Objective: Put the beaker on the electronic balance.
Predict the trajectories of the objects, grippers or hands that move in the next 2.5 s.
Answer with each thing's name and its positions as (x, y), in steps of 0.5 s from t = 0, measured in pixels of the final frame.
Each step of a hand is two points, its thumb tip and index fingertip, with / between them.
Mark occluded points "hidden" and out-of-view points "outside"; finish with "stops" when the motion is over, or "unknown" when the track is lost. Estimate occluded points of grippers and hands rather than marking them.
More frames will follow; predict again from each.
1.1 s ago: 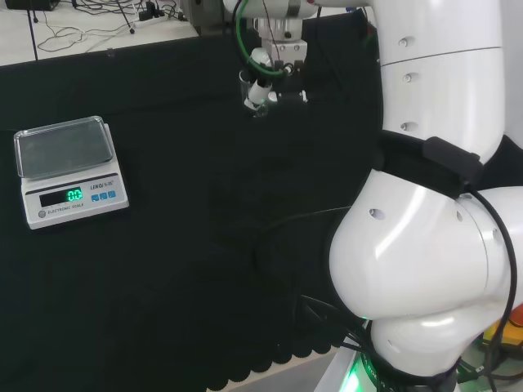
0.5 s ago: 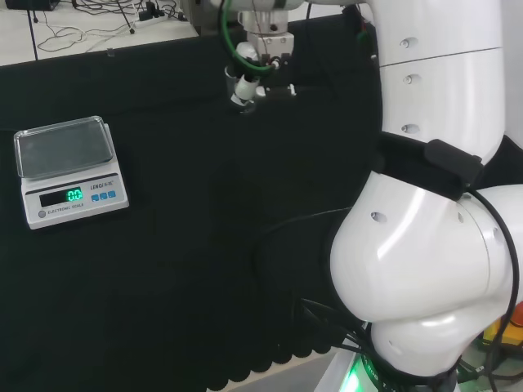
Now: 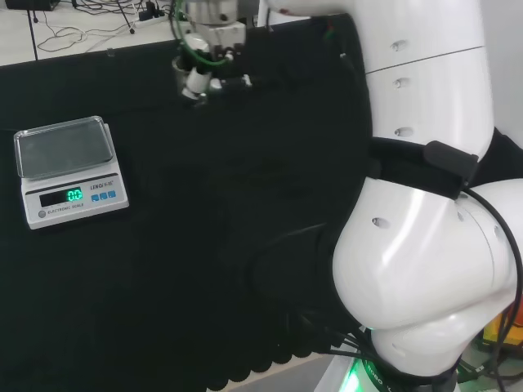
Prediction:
clear glass beaker: (190, 82) (119, 93) (87, 119) (73, 136) stops
white robot hand: (188, 99)/(184, 65) (119, 111)/(110, 74) (87, 139)/(75, 99) (74, 154)/(59, 114) (74, 157)/(51, 111) (63, 147)/(46, 95)

